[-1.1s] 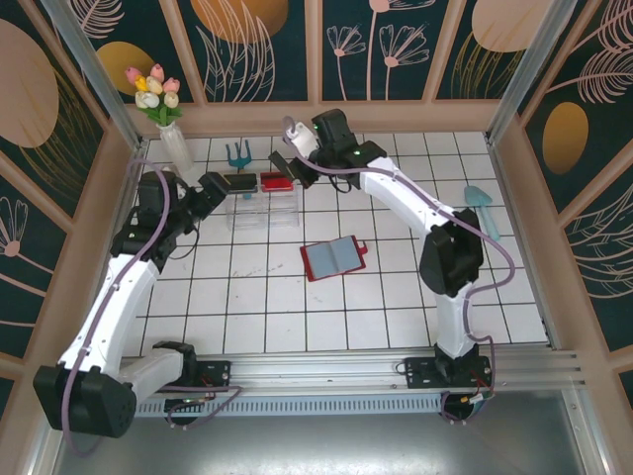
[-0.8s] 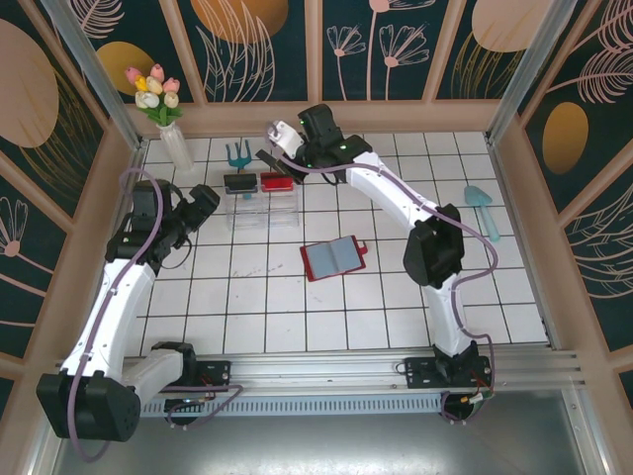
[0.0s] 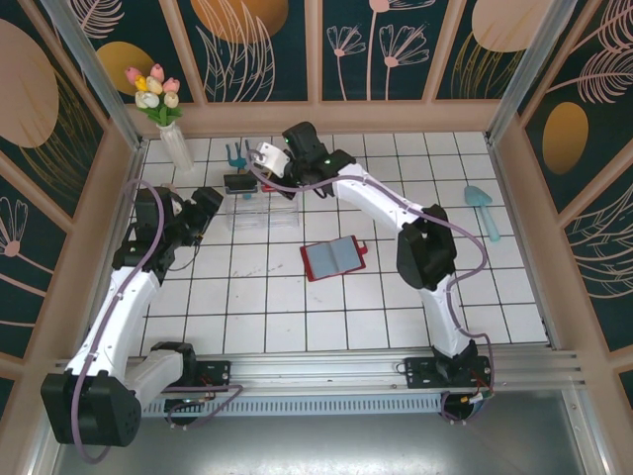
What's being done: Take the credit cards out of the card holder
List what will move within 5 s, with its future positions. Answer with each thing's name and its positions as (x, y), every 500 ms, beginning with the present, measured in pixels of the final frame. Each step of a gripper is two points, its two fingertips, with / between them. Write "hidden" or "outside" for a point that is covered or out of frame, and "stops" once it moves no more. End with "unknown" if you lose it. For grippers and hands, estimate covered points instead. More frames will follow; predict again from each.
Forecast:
black credit card: (263, 178) (278, 172) (293, 166) (300, 161) (302, 161) (299, 164) (298, 167) (295, 165) (251, 171) (238, 177) (234, 181)
robot's left gripper: (208, 217)/(219, 195) (249, 183)/(255, 175) (279, 166)/(282, 164) (287, 167)/(288, 165) (286, 168)/(288, 166) (288, 170)/(290, 168) (292, 172)/(293, 171) (291, 170)/(291, 170) (244, 170)/(244, 169) (229, 180)/(229, 179) (235, 183)/(235, 182)
robot's right gripper: (269, 175)/(269, 175) (313, 143)/(313, 142) (309, 164)/(309, 164) (311, 160)/(311, 160) (317, 158)/(317, 158) (312, 164)/(312, 164) (311, 166)/(311, 166) (317, 163)/(318, 163) (345, 159)/(360, 159) (363, 151)/(388, 151) (367, 155)/(394, 155)

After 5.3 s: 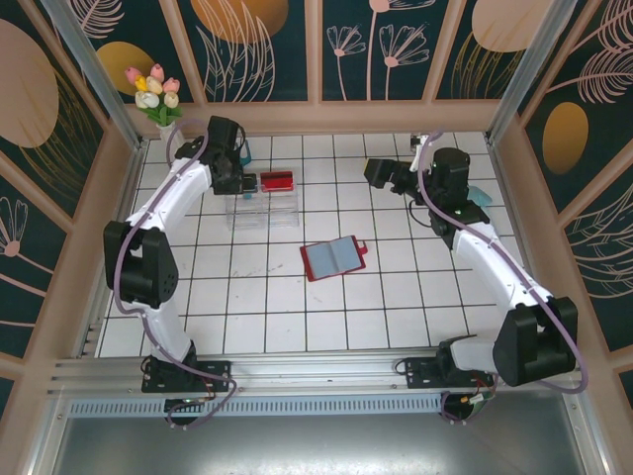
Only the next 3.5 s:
robot's left gripper: (237, 177)/(237, 176) (240, 179)/(240, 179) (245, 181)/(245, 180) (247, 177)/(247, 164) (227, 169)/(241, 136) (166, 222)/(198, 201) (157, 230)/(191, 217) (167, 217)/(202, 210)
robot's right gripper: (368, 160)/(395, 159) (370, 160)/(398, 159) (370, 161)/(398, 160) (370, 161)/(398, 160) (383, 158)/(414, 162) (432, 196)/(467, 206) (446, 210)/(479, 222) (431, 214)/(465, 219)

